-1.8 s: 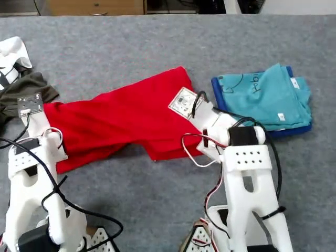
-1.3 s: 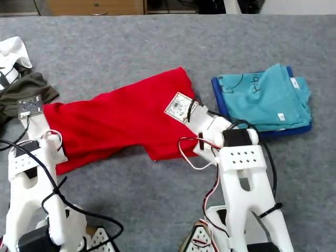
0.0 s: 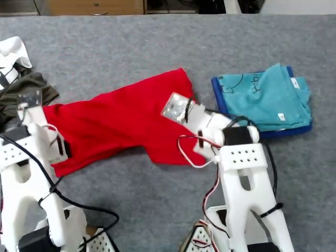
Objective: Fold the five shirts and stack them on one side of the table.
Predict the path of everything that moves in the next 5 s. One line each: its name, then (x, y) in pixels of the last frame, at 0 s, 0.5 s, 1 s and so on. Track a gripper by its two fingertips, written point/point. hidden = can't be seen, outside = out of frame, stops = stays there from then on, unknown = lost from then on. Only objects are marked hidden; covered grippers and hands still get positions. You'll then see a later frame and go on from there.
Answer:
left gripper: (61, 143)/(48, 145) (42, 117)/(30, 122) (39, 115)/(29, 120) (36, 113)/(27, 118) (34, 111)/(26, 115) (42, 104)/(35, 109) (48, 102)/(41, 106) (38, 103)/(31, 107) (36, 98)/(29, 102) (43, 94)/(35, 99) (44, 111)/(36, 115)
right gripper: (194, 134)/(199, 125) (184, 92)/(190, 83) (181, 90)/(187, 84) (178, 89)/(183, 84) (175, 88)/(180, 84) (176, 87)/(180, 83) (176, 87)/(181, 83) (176, 87)/(181, 83) (177, 86)/(181, 82) (179, 75)/(184, 71) (180, 67)/(185, 63)

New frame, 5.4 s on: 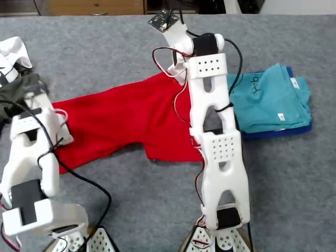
left gripper: (62, 136)/(55, 139) (64, 142)/(57, 145) (67, 148)/(60, 151) (62, 143)/(55, 145) (55, 134)/(48, 137) (48, 126)/(41, 129) (57, 152)/(50, 154) (62, 161)/(55, 163) (54, 151)/(48, 154) (47, 138)/(40, 141) (44, 132)/(37, 135)
right gripper: (177, 82)/(181, 78) (187, 93)/(192, 90) (198, 105)/(202, 102) (197, 102)/(201, 99) (192, 95)/(196, 92) (188, 88)/(192, 85) (188, 86)/(192, 82) (194, 111)/(198, 108) (204, 110)/(208, 107) (203, 100)/(207, 97) (205, 111)/(209, 108)

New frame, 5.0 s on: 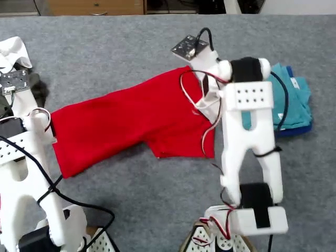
left gripper: (44, 132)/(37, 135) (45, 133)/(37, 135) (46, 138)/(33, 143) (53, 126)/(43, 131) (59, 115)/(52, 120) (58, 116)/(53, 119) (57, 117)/(54, 119) (53, 119)/(50, 121) (46, 119)/(42, 121) (49, 118)/(46, 120) (50, 118)/(47, 120)
right gripper: (205, 111)/(209, 108) (205, 111)/(211, 107) (196, 102)/(205, 94) (191, 98)/(202, 91) (186, 94)/(198, 89) (187, 95)/(195, 92) (188, 97)/(192, 95) (190, 97)/(193, 95) (197, 93)/(201, 91) (199, 88)/(208, 85) (188, 108)/(195, 101)

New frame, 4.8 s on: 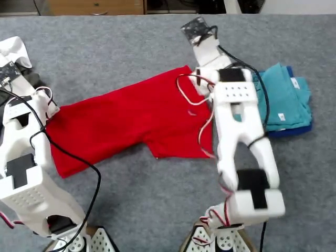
red shirt: (134, 119) (134, 119) (134, 119) (134, 119) (134, 119) (134, 119) (133, 119) (132, 118) (131, 118) (128, 117) (125, 117)
right gripper: (202, 87)/(212, 82) (169, 140)/(170, 129) (164, 160)/(163, 148) (170, 160)/(168, 149) (171, 159)/(169, 151) (171, 157)/(170, 153) (171, 151)/(170, 147) (171, 143)/(170, 140) (171, 136)/(171, 133) (163, 124)/(163, 121) (155, 113)/(154, 110)

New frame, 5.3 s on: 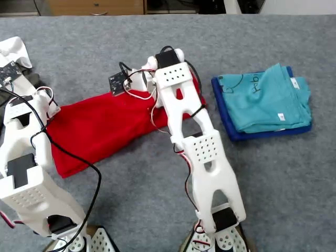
left gripper: (51, 118)/(48, 120) (51, 118)/(48, 120) (52, 117)/(49, 119) (53, 117)/(50, 119) (54, 117)/(50, 119) (54, 117)/(50, 119) (52, 117)/(48, 120) (24, 124)/(13, 131) (54, 152)/(38, 159) (56, 144)/(40, 153) (61, 141)/(45, 149)
right gripper: (151, 106)/(150, 103) (149, 99)/(147, 90) (147, 94)/(148, 86) (147, 104)/(151, 98) (149, 105)/(153, 102) (149, 101)/(153, 98) (187, 78)/(194, 76) (190, 77)/(197, 73) (198, 75)/(205, 72) (198, 76)/(203, 74) (198, 77)/(202, 76)

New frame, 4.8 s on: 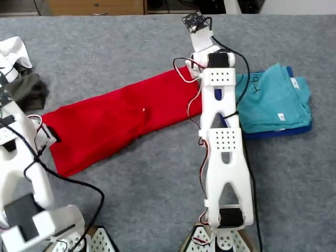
red shirt: (123, 117) (123, 117) (122, 118) (121, 119) (129, 112) (143, 105) (154, 101) (158, 98) stops
left gripper: (58, 139)/(42, 149) (64, 144)/(49, 151) (58, 142)/(53, 146) (59, 139)/(55, 141) (76, 110)/(72, 111) (114, 86)/(111, 86) (150, 77)/(147, 77) (165, 74)/(161, 75) (147, 69)/(140, 71) (129, 64)/(119, 68) (112, 65)/(100, 71)
right gripper: (198, 77)/(202, 76) (198, 77)/(202, 76) (198, 77)/(202, 76) (199, 77)/(205, 75) (215, 72)/(224, 70) (224, 68)/(234, 68) (233, 67)/(242, 67) (235, 67)/(245, 67) stops

